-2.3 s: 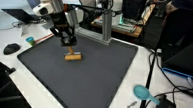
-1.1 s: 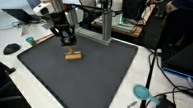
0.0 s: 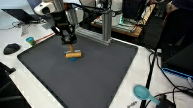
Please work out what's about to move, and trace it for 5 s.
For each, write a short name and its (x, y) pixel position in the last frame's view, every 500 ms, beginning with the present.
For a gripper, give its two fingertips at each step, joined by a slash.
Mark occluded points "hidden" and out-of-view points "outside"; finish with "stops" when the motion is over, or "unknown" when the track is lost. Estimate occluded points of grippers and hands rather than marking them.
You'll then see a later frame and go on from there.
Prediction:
wooden roller: (73, 52) (73, 51) (73, 51) (73, 51) (73, 51) (73, 50) (73, 50) (73, 50) (73, 50) (73, 48) (75, 43)
gripper: (65, 40)/(72, 40) (66, 40)/(72, 39) (66, 40)/(72, 39) (66, 40)/(72, 39) (66, 39)/(72, 39) (66, 39)/(72, 39) (66, 39)/(72, 38) (66, 39)/(72, 38) (66, 39)/(73, 38) (66, 38)/(72, 37) (68, 33)/(74, 32)

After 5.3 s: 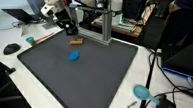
wooden roller: (75, 40) (76, 37) (75, 40) (76, 43) (75, 47) (72, 52) (72, 54) (73, 54) (74, 54) (79, 53) (83, 52)
gripper: (68, 32)/(74, 31) (68, 28)/(72, 28) (65, 23)/(68, 25) (68, 27)/(69, 30) (67, 29)/(68, 32) (66, 37)/(65, 41) (66, 39)/(65, 44) (67, 40)/(66, 44) (68, 40)/(68, 44) (70, 40)/(71, 43) (75, 40)/(76, 43)

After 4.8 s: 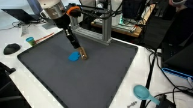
wooden roller: (83, 52) (82, 52) (76, 49) (73, 50) (71, 53) (69, 54) (69, 55) (71, 54) (84, 51) (80, 51) (76, 50)
gripper: (74, 40)/(75, 44) (74, 39)/(75, 43) (68, 34)/(68, 38) (65, 36)/(64, 39) (65, 39)/(65, 43) (64, 39)/(64, 43) (64, 40)/(65, 44) (65, 40)/(66, 44) (75, 39)/(76, 42) (74, 38)/(76, 41) (68, 36)/(68, 39)

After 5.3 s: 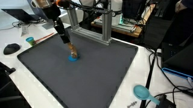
wooden roller: (73, 50) (74, 54) (74, 55) (72, 55) (68, 56) (64, 56) (61, 54) (60, 46) (67, 31) (80, 23) (90, 20)
gripper: (65, 35)/(65, 38) (68, 40)/(68, 43) (68, 40)/(68, 45) (67, 41)/(66, 45) (64, 41)/(63, 46) (61, 42)/(61, 46) (57, 42)/(57, 46) (51, 30)/(52, 32) (60, 12)/(62, 13) (74, 3)/(78, 4) (86, 1)/(91, 1)

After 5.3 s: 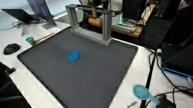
gripper: (90, 1)/(95, 1) (91, 2)/(96, 3) (93, 5)/(98, 6) (93, 5)/(99, 6) (90, 2)/(100, 3) outside outside outside (89, 6)/(102, 7) (92, 6)/(103, 7) (92, 5)/(103, 6)

